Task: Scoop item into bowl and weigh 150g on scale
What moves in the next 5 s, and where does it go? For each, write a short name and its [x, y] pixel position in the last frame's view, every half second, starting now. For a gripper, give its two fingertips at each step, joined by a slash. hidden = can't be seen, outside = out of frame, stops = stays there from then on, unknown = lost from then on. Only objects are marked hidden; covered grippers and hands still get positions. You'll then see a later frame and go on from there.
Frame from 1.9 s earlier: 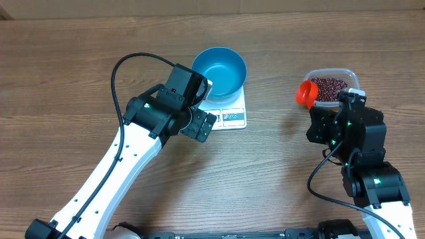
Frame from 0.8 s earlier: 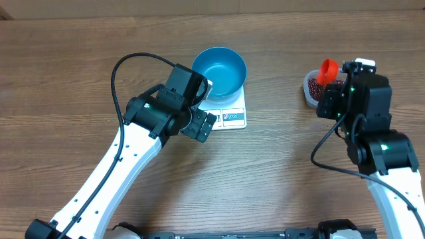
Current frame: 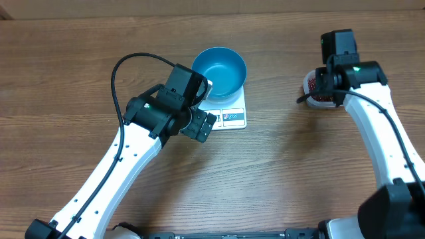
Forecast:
robot's right gripper: [338, 83]/[338, 83] [347, 88]/[347, 88] [339, 88]/[339, 88] [331, 88]/[331, 88] [330, 89]/[330, 89] [335, 92]/[335, 92] [331, 94]/[331, 94] [329, 93]/[329, 93] [334, 93]/[334, 93] [332, 94]/[332, 94] [330, 94]/[330, 94]

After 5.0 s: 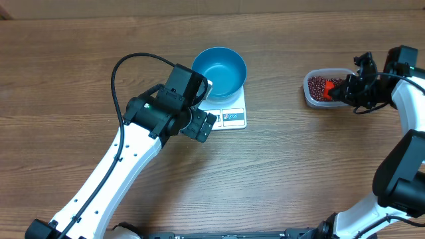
orange measuring scoop: [332, 91] [331, 92] [331, 92] [332, 92] [332, 92] [332, 91] [333, 90] [333, 89] [336, 87] [335, 85] [332, 80]
robot's right gripper: [330, 94]/[330, 94] [335, 96]/[335, 96] [334, 96]/[334, 96] [339, 99]/[339, 99] [339, 97]/[339, 97] [345, 97]/[345, 97] [346, 96]/[346, 96] [347, 95]/[347, 95] [351, 94]/[351, 94] [352, 93]/[352, 93] [350, 89]/[350, 89]

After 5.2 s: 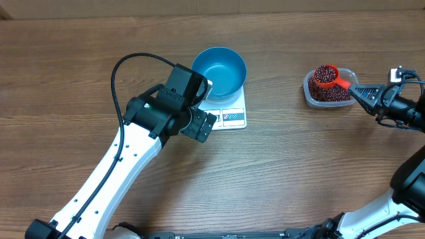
orange measuring scoop: [331, 78] [299, 77] [259, 66] [232, 61] [229, 65] [232, 65] [230, 67] [229, 67] [229, 68] [231, 65] [234, 62]
robot's right gripper: [349, 89]/[349, 89] [317, 86]/[317, 86] [278, 68]/[278, 68] [246, 67]/[246, 67] [247, 68]/[247, 68] [251, 66]/[251, 66] [245, 69]/[245, 69] [242, 70]/[242, 70] [242, 72]/[242, 72] [241, 69]/[241, 69] [245, 68]/[245, 68]

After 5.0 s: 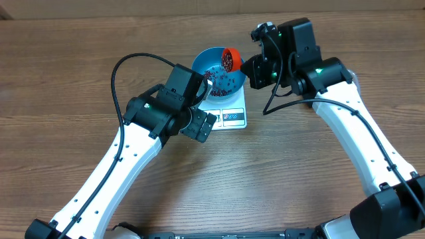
orange measuring scoop: [234, 62] [234, 62] [233, 62] [231, 62] [229, 62] [229, 62] [229, 62] [229, 62] [226, 69] [240, 61] [327, 64]
robot's right gripper: [245, 68]/[245, 68] [241, 70]/[241, 70] [242, 70]/[242, 70] [240, 67]/[240, 67] [237, 70]/[237, 70] [238, 69]/[238, 69] [238, 72]/[238, 72] [238, 70]/[238, 70] [236, 76]/[236, 76] [253, 68]/[253, 68] [332, 71]/[332, 71]

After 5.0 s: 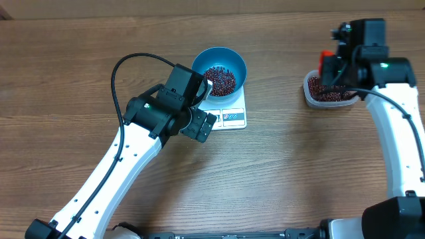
orange measuring scoop: [327, 64] [331, 79] [335, 94] [331, 93] [328, 92] stops
robot's right gripper: [332, 71]/[332, 71] [345, 83]/[345, 83] [339, 91]/[339, 91] [329, 91]/[329, 91] [322, 90]/[322, 90] [325, 88]/[325, 88] [326, 89]/[326, 89] [325, 89]/[325, 89] [332, 91]/[332, 91] [325, 94]/[325, 94] [330, 95]/[330, 95]

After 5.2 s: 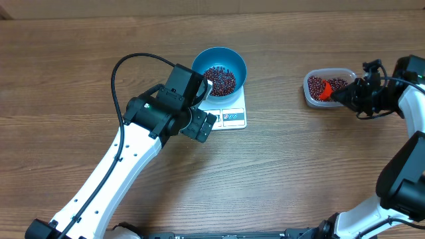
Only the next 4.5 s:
orange measuring scoop: [326, 91] [327, 91] [329, 88] [331, 85] [329, 84] [322, 80] [316, 76] [295, 73] [257, 65] [235, 68]
robot's right gripper: [332, 97]/[332, 97] [339, 98]/[339, 98] [341, 94]/[341, 94] [346, 92]/[346, 92] [344, 92]/[344, 92] [348, 91]/[348, 91] [347, 87]/[347, 87] [313, 83]/[313, 83] [277, 71]/[277, 71] [254, 71]/[254, 71]

